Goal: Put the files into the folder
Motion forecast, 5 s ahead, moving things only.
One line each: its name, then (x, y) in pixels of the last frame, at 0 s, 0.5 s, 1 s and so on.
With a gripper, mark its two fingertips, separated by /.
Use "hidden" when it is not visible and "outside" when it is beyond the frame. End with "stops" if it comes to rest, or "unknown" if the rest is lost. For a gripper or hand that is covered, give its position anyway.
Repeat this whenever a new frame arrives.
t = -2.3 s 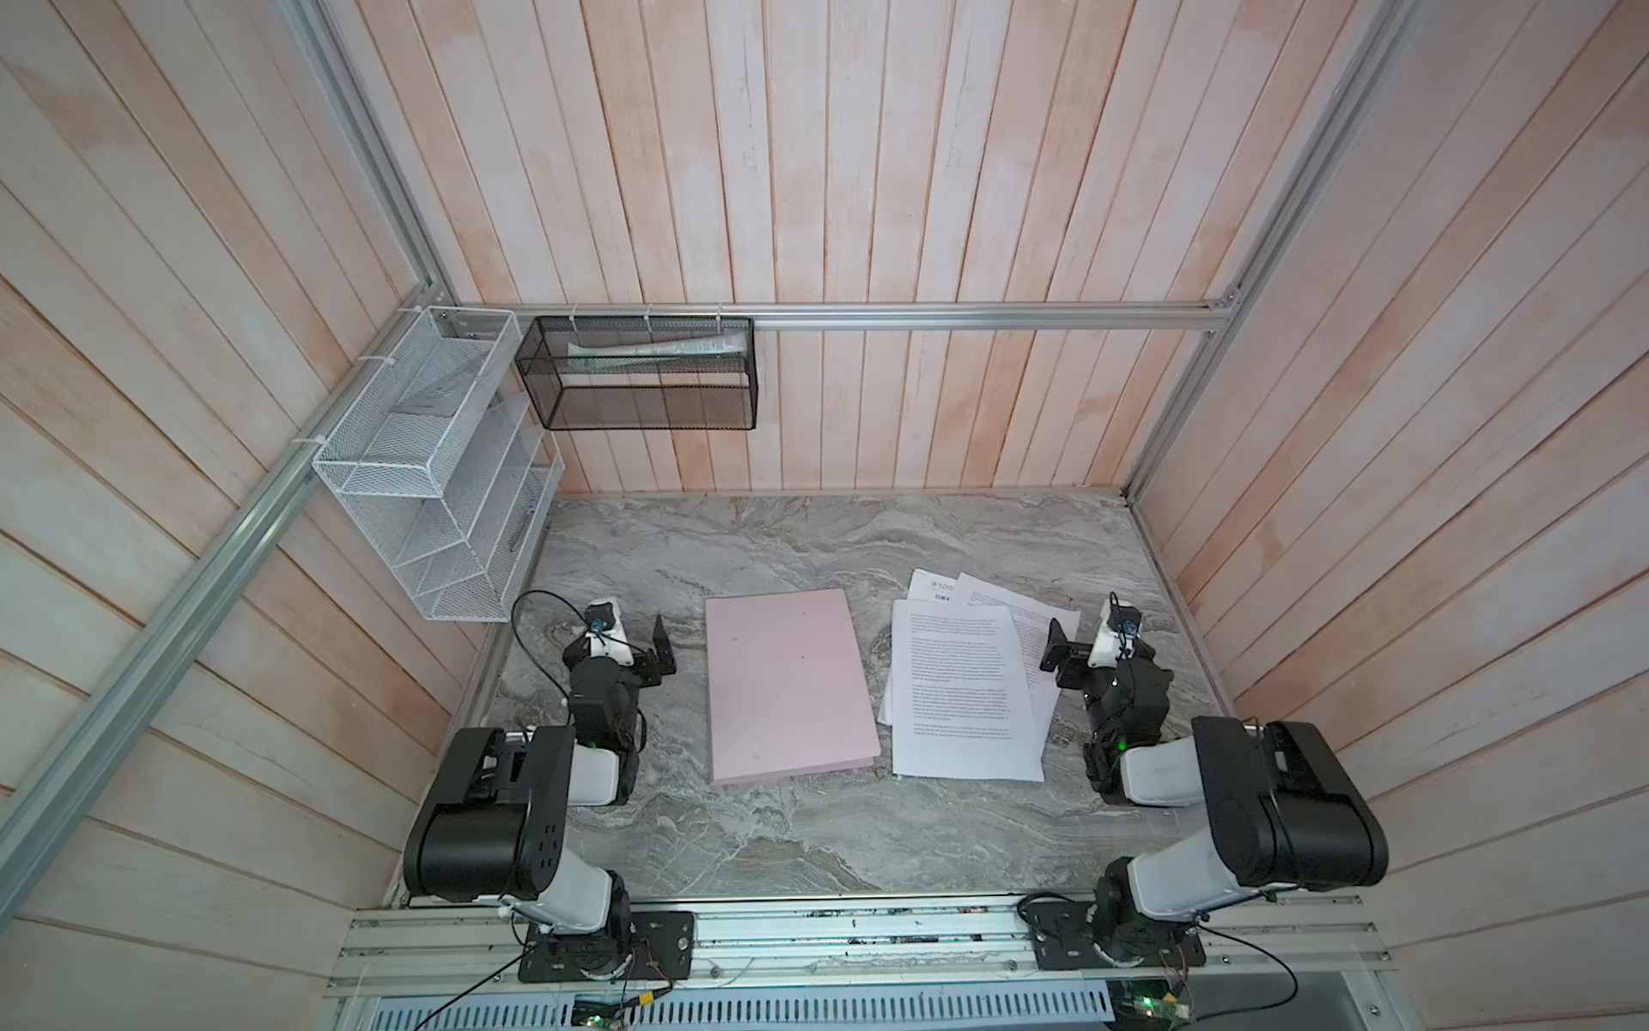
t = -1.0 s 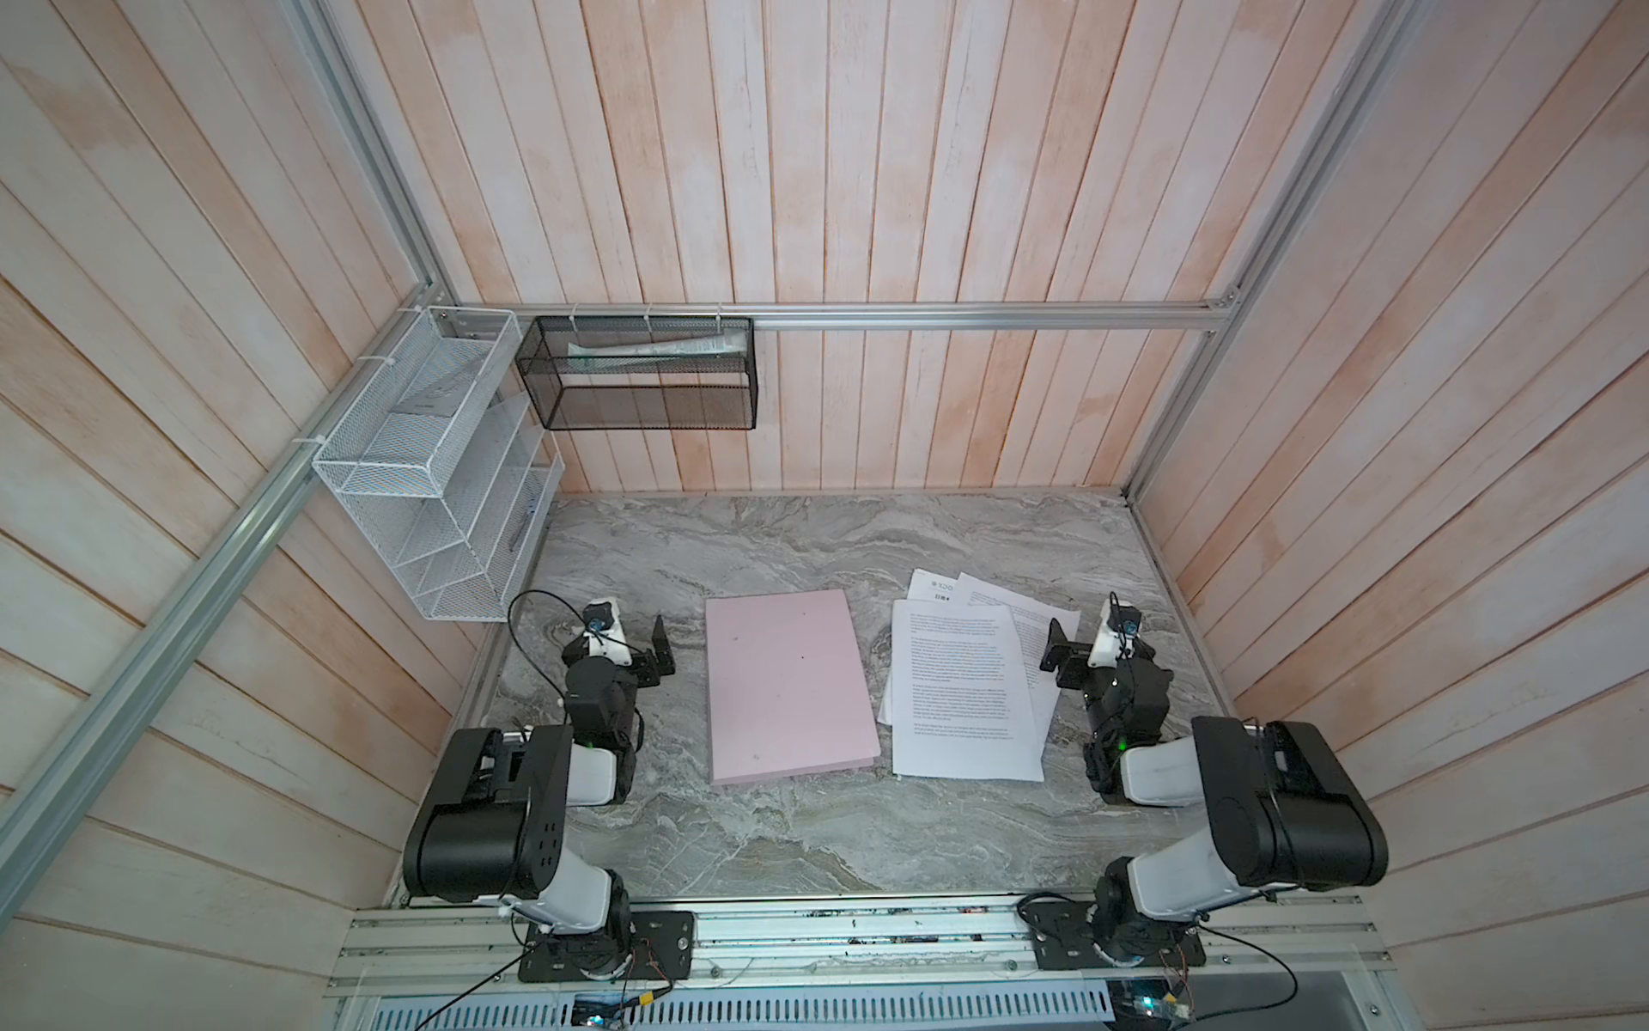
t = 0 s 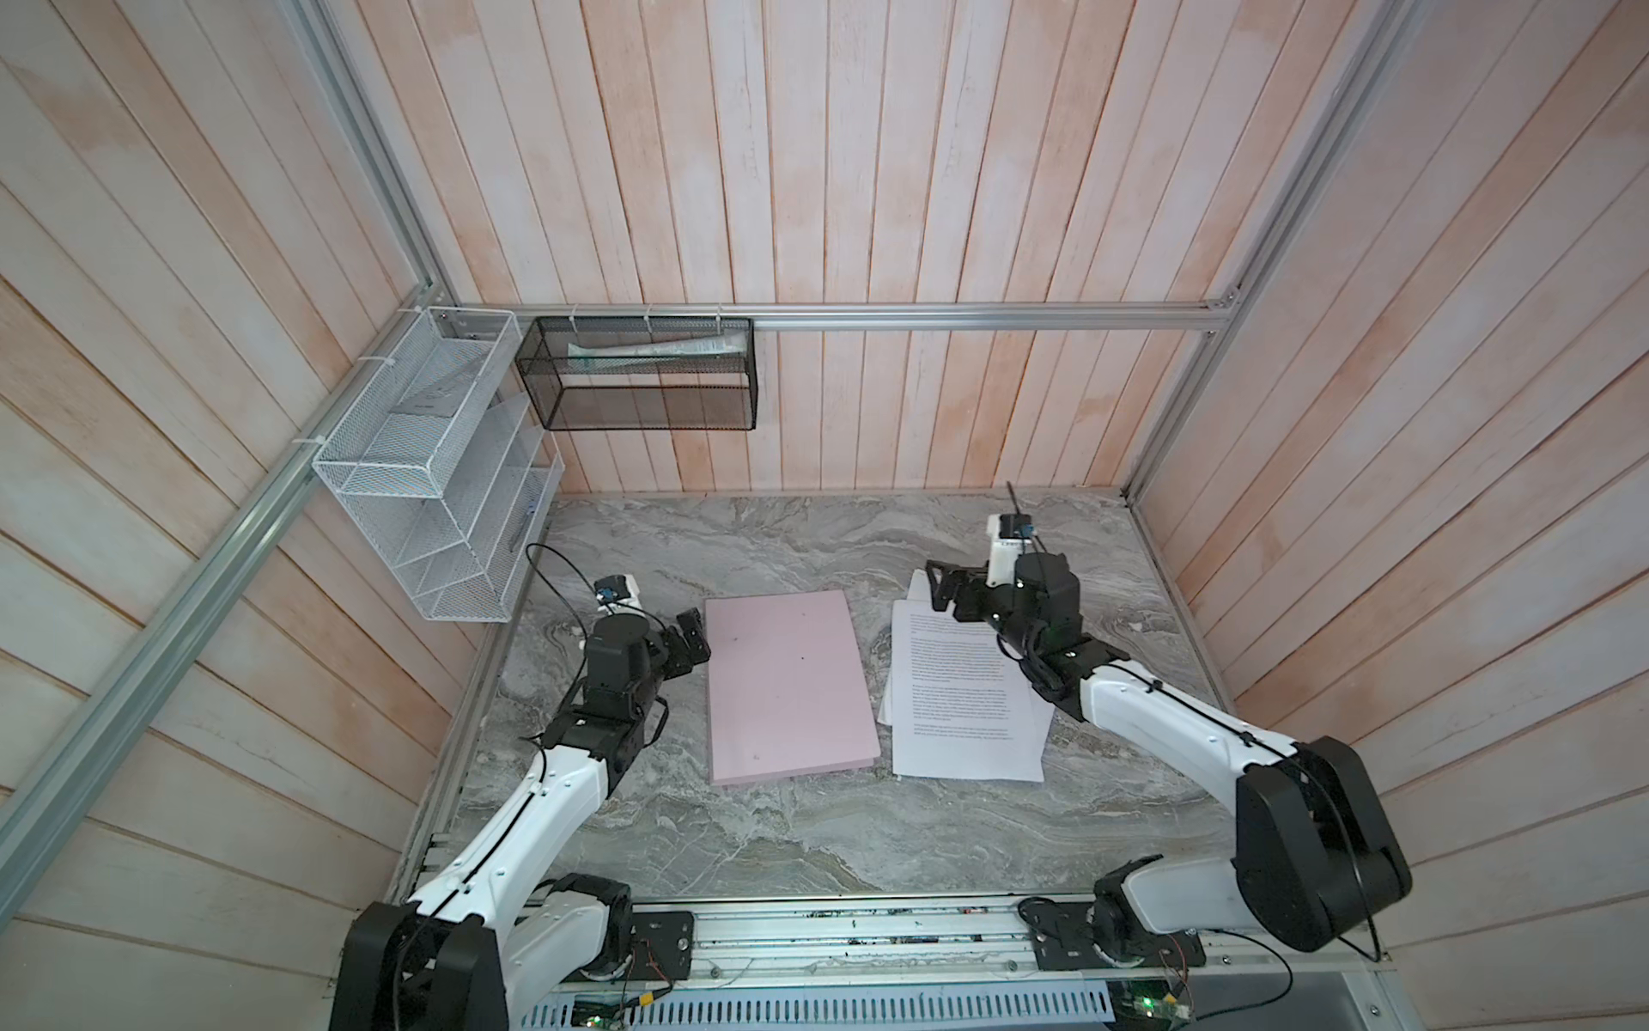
pink folder: (788, 683) (788, 683) (788, 683) (788, 683) (804, 685) (820, 686) (819, 678) (815, 675) (811, 673) (809, 673) (827, 678)
robot's left gripper: (634, 631)/(694, 612) (664, 653)/(718, 635) (682, 670)/(733, 652) (693, 684)/(739, 663) (721, 668)/(764, 649) (743, 665)/(786, 648) (719, 637)/(776, 626) (799, 687)/(866, 721) (842, 716)/(906, 763) (825, 698)/(850, 709) (822, 683)/(822, 683)
robot's right gripper: (933, 562)/(985, 563) (846, 629)/(872, 630) (838, 642)/(860, 646) (846, 646)/(866, 654) (858, 655)/(875, 665) (862, 649)/(877, 659) (850, 633)/(860, 644) (833, 621)/(842, 636) (833, 617)/(840, 633) (832, 613)/(838, 628) (832, 602)/(837, 617)

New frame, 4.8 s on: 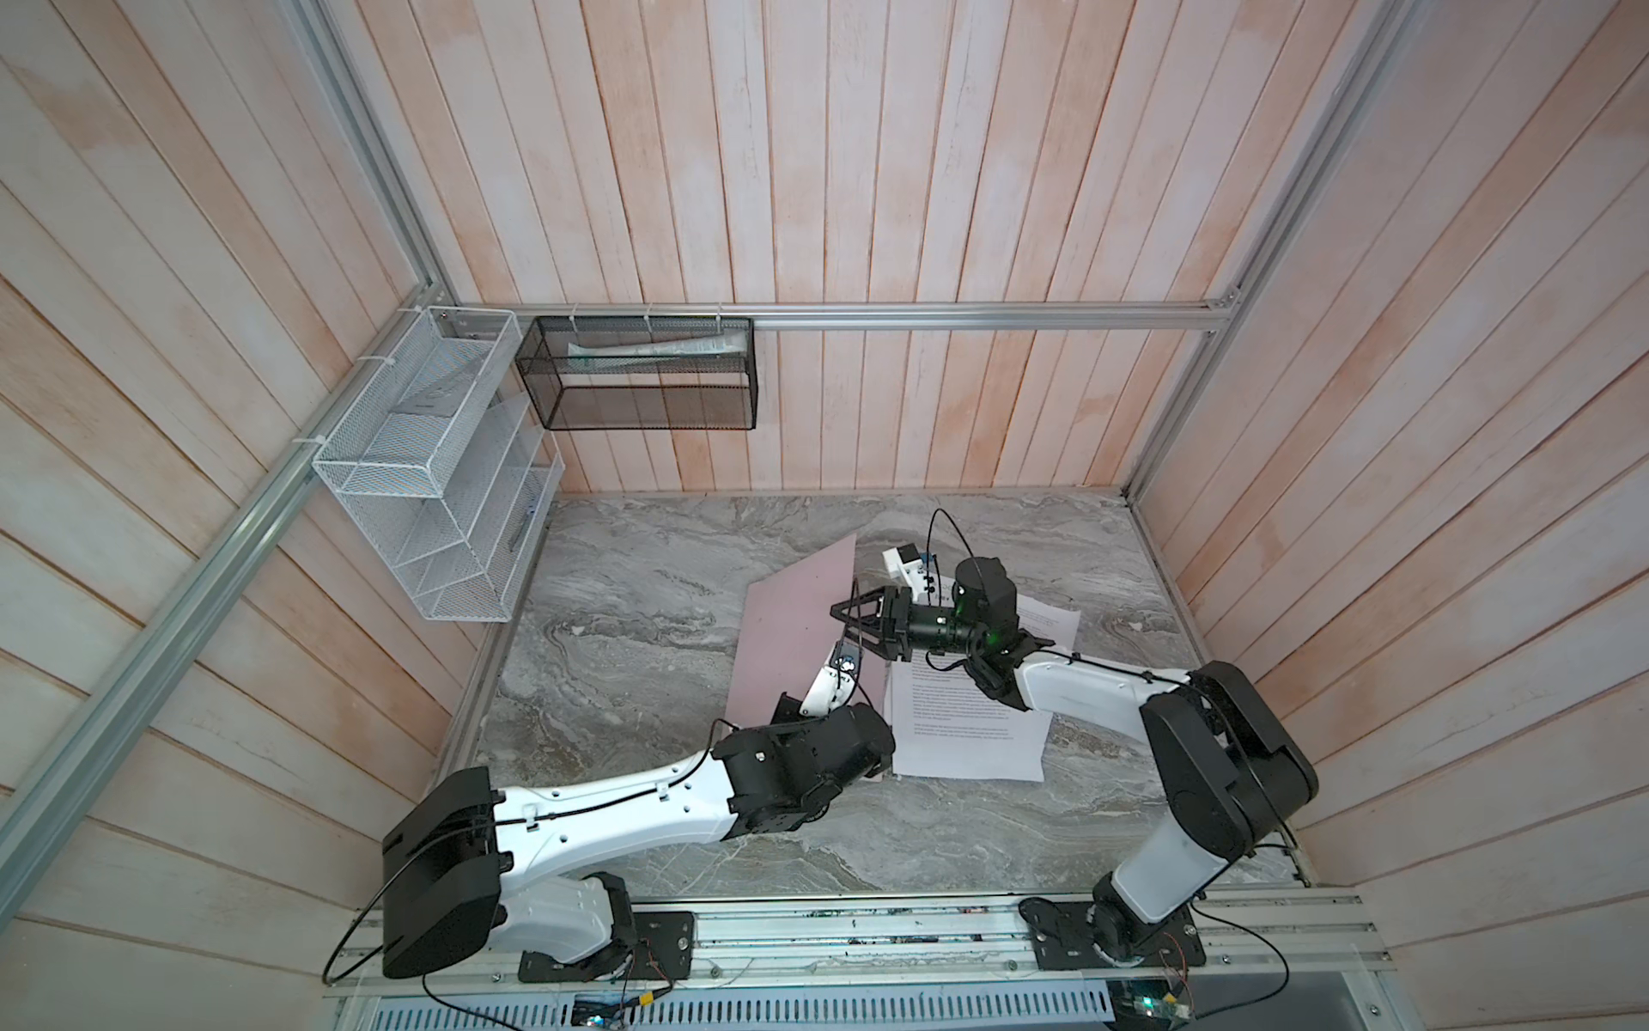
pink folder: (809, 673) (863, 688) (848, 680) (829, 675) (813, 677) (797, 681) (788, 688) (780, 691) (772, 691) stops
robot's left gripper: (825, 690)/(825, 690) (808, 669)/(808, 669) (759, 666)/(759, 666) (700, 681)/(740, 670) (733, 597)/(777, 590) (726, 652)/(758, 642) (700, 688)/(729, 673) (684, 716)/(712, 698) (688, 695)/(716, 677) (733, 653)/(763, 639) (850, 629)/(881, 624)
robot's right gripper: (832, 611)/(838, 626) (855, 573)/(859, 588) (823, 601)/(832, 612) (764, 585)/(776, 592) (713, 617)/(727, 622) (772, 661)/(787, 667) (810, 676)/(829, 678) (801, 684)/(819, 686) (785, 681)/(800, 685) (845, 630)/(860, 636) (983, 613)/(1000, 623)

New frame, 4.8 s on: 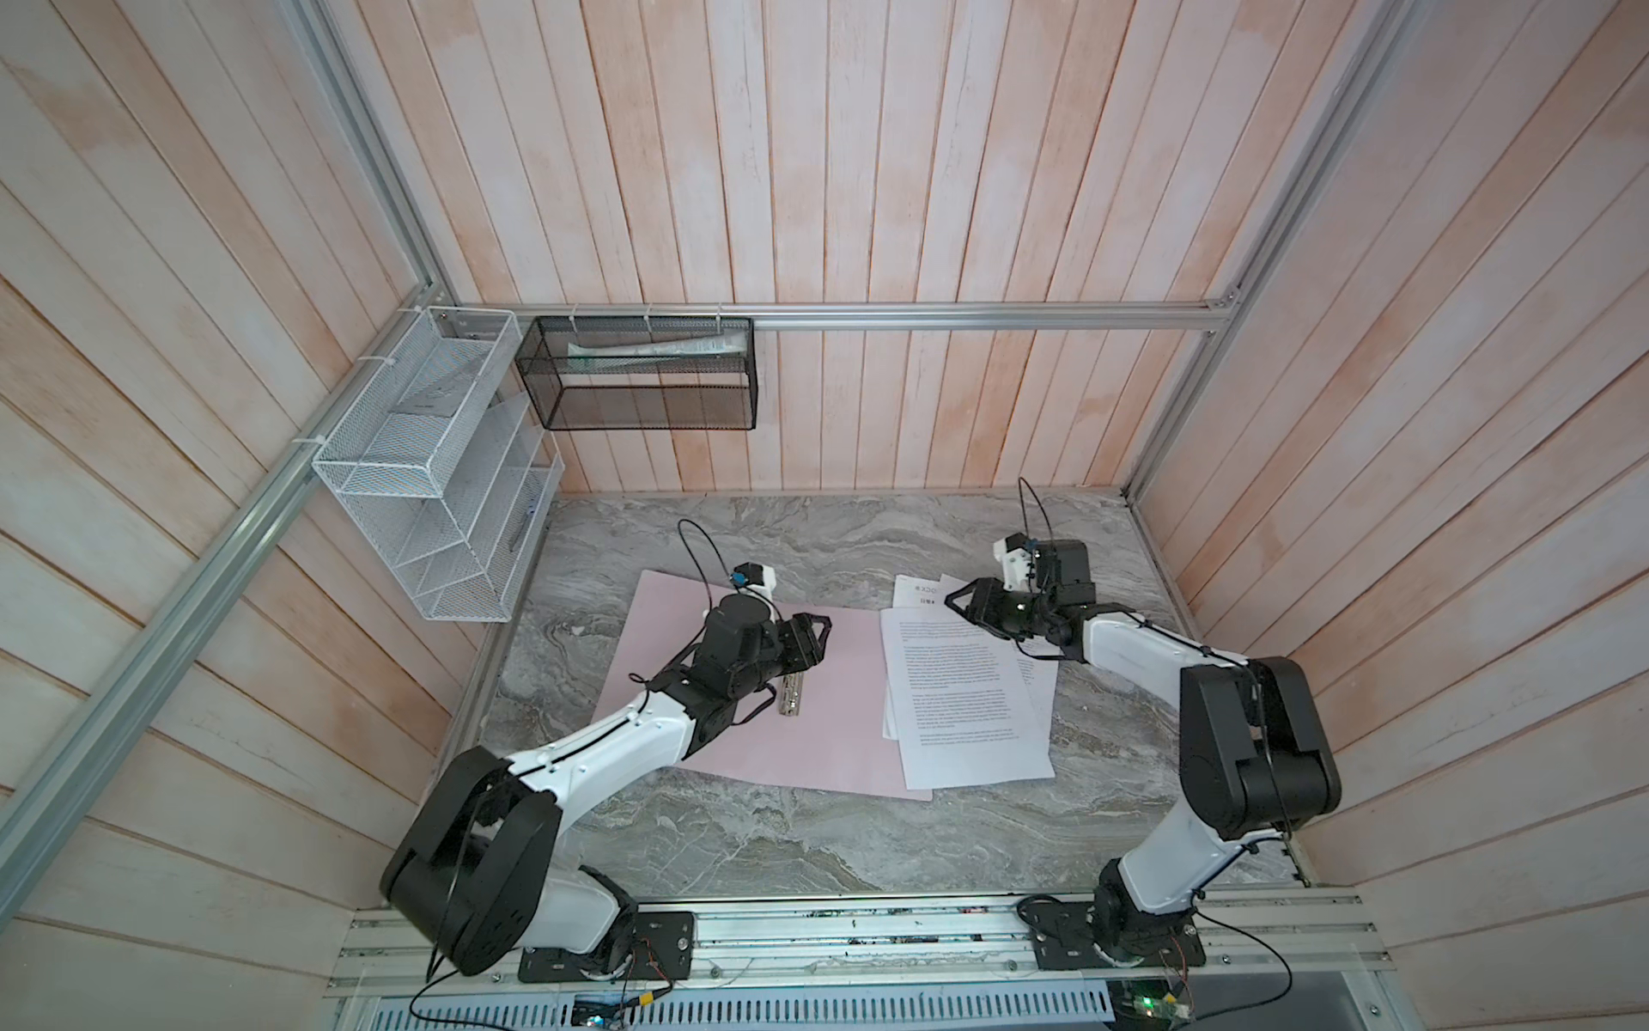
printed paper sheet: (961, 693) (961, 693) (961, 693) (961, 693) (961, 693) (963, 693) (957, 693) (943, 676) (910, 632) (799, 595) (796, 605)
robot's left gripper: (797, 630)/(828, 622) (874, 638)/(903, 635) (889, 642)/(918, 640) (896, 660)/(924, 658) (906, 669)/(932, 667) (908, 674)/(933, 671) (907, 674)/(932, 671) (899, 652)/(924, 648) (832, 604)/(857, 597) (663, 640)/(700, 618) (576, 668)/(613, 635)
robot's right gripper: (944, 600)/(960, 609) (996, 638)/(1014, 650) (998, 639)/(1017, 652) (1006, 650)/(1026, 662) (1012, 670)/(1033, 685) (1001, 675)/(1018, 691) (995, 685)/(995, 685) (987, 665)/(987, 665) (939, 609)/(939, 610) (840, 576)/(840, 577) (824, 589)/(824, 590)

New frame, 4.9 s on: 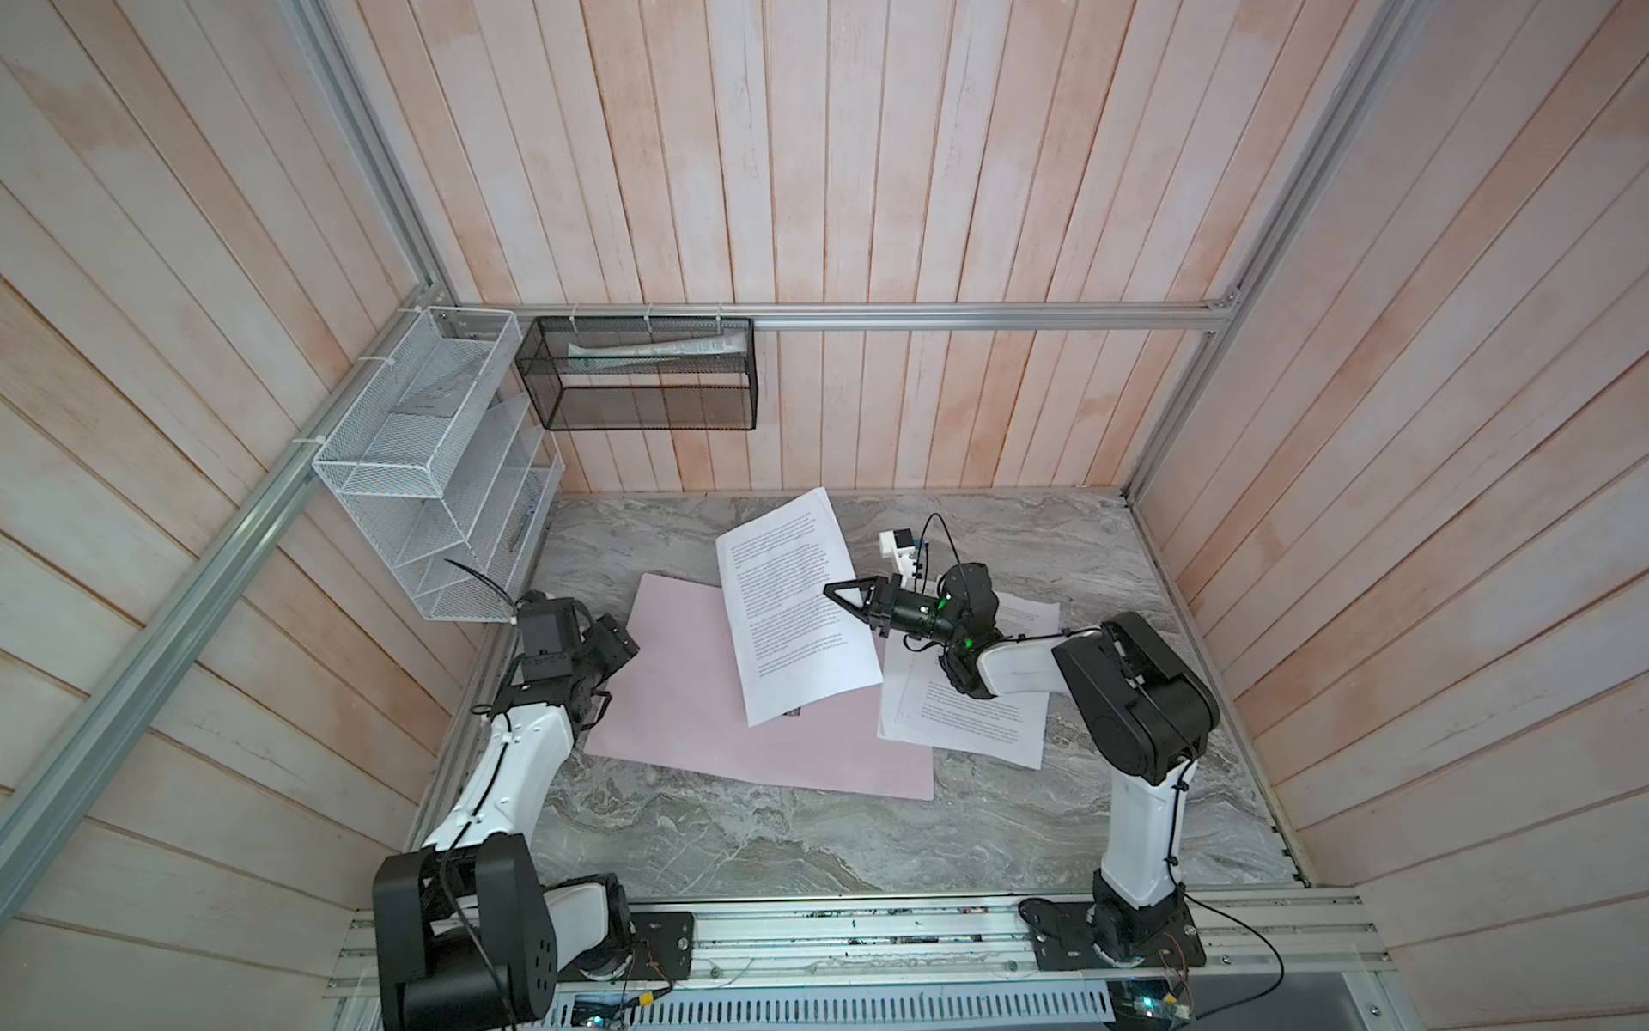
printed paper sheet: (796, 606) (795, 601) (796, 596) (793, 603) (784, 619) (778, 631) (767, 637) (762, 640) (760, 647) (755, 651) (748, 653)
robot's left gripper: (583, 662)/(622, 630) (596, 672)/(627, 642) (599, 675)/(629, 646) (612, 687)/(639, 659) (621, 699)/(645, 670) (629, 695)/(650, 667) stops
robot's right gripper: (825, 589)/(825, 589) (820, 586)/(820, 586) (819, 581)/(819, 581) (818, 581)/(818, 581) (813, 603)/(813, 603) (810, 619)/(810, 619) (800, 634)/(800, 634) (793, 653)/(793, 653) (798, 657)/(798, 657) (787, 659)/(787, 659) (783, 652)/(784, 652)

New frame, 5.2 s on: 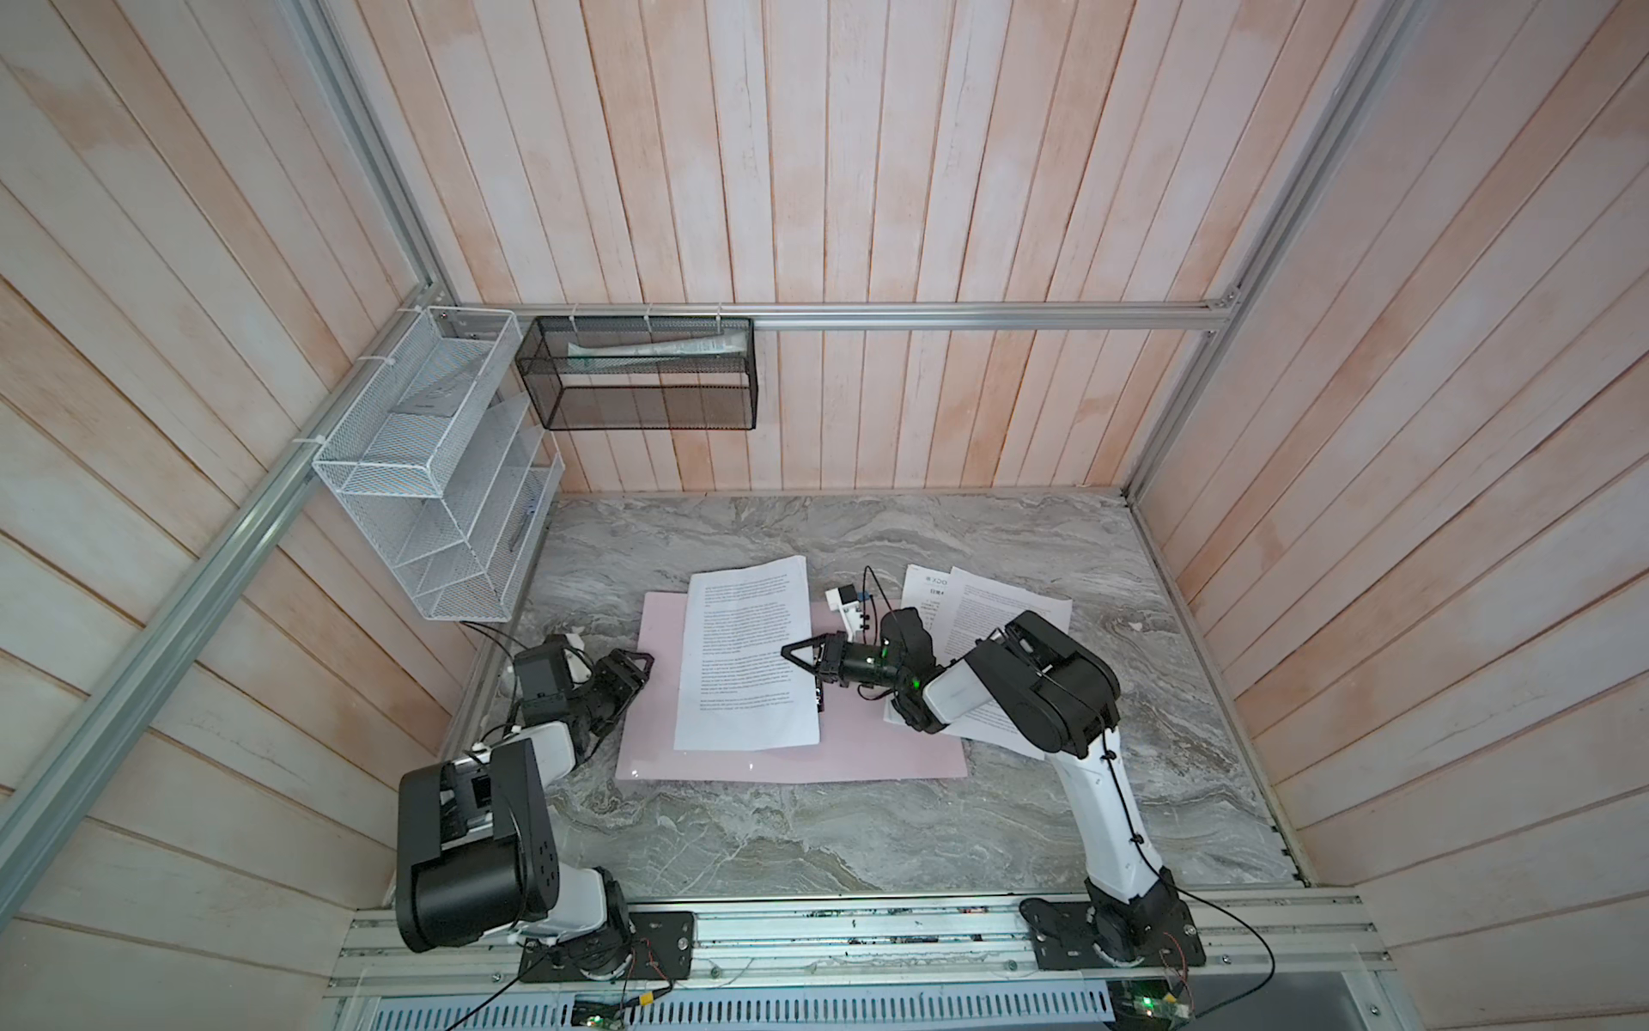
printed paper sheet: (747, 655) (742, 665) (734, 665) (730, 666) (726, 670) (721, 673) (720, 680) stops
robot's right gripper: (781, 652)/(781, 652) (775, 663)/(775, 663) (767, 663)/(768, 664) (761, 666)/(761, 666) (756, 670)/(756, 671) (751, 676)/(751, 676) (741, 683)/(741, 683) (739, 678)/(763, 693) (773, 713)/(794, 724) (778, 727)/(790, 733) (777, 738)/(780, 740)

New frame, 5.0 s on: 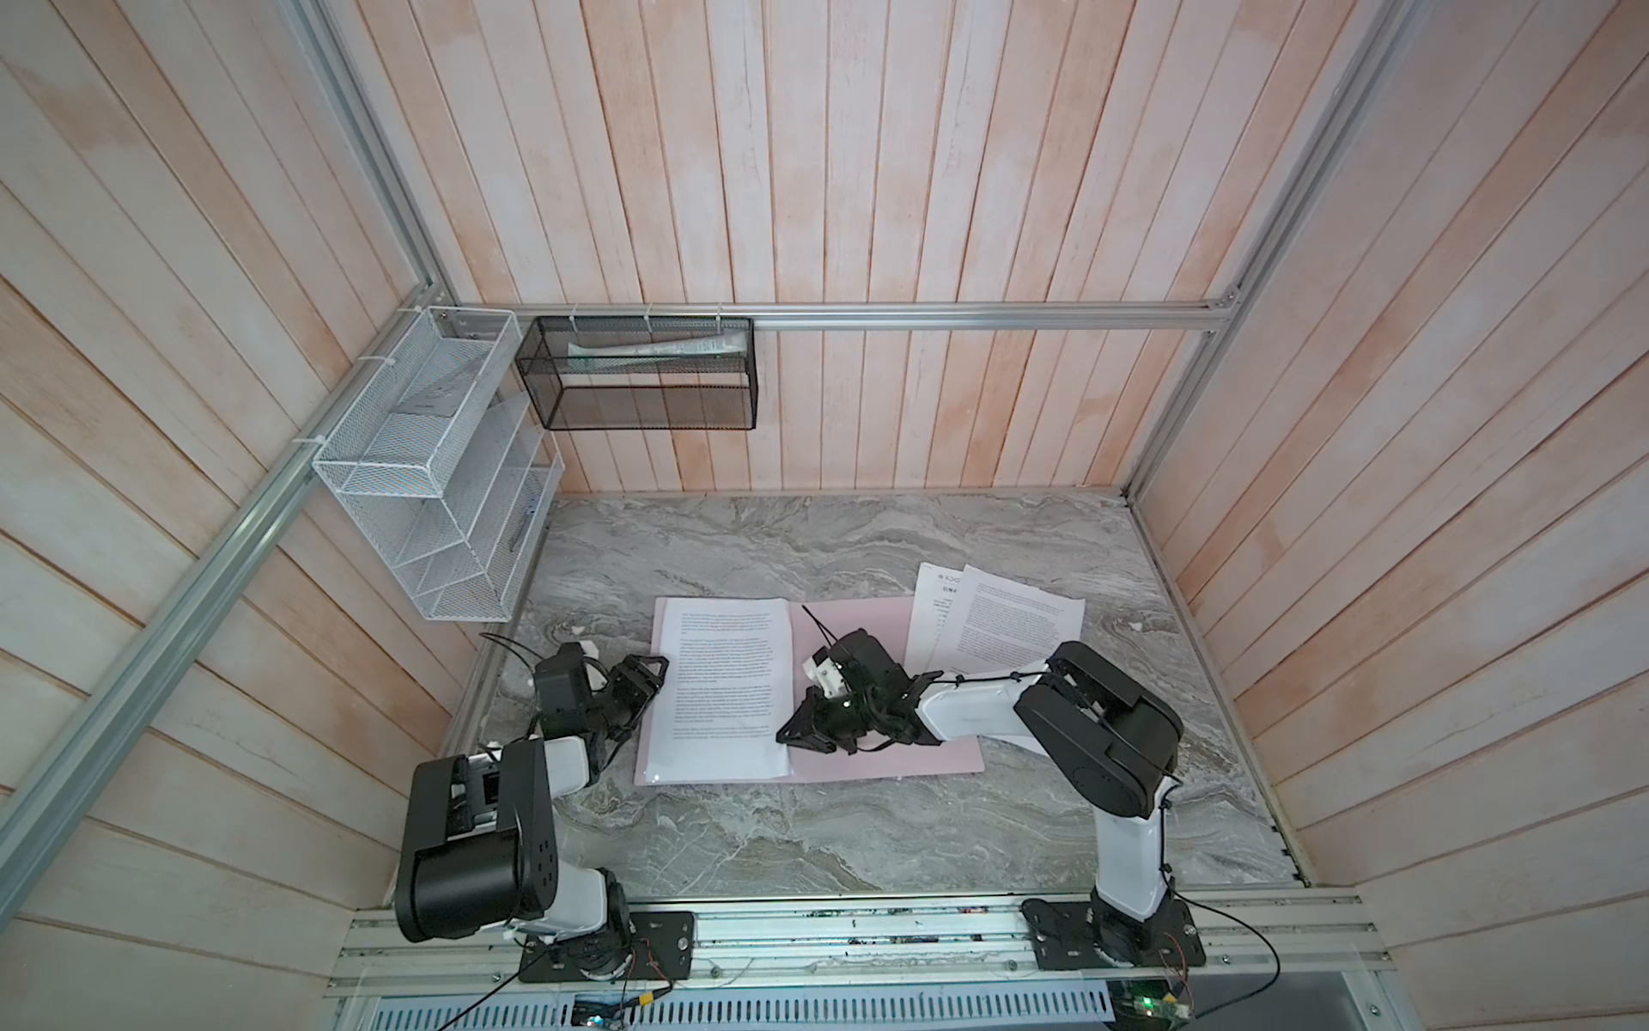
printed paper sheet: (1000, 660) (1002, 660) (1002, 660) (1003, 660) (1004, 662) (1005, 665) (1015, 691) stops
printed paper sheet: (971, 652) (974, 652) (974, 652) (974, 652) (976, 654) (977, 657) (984, 678) stops

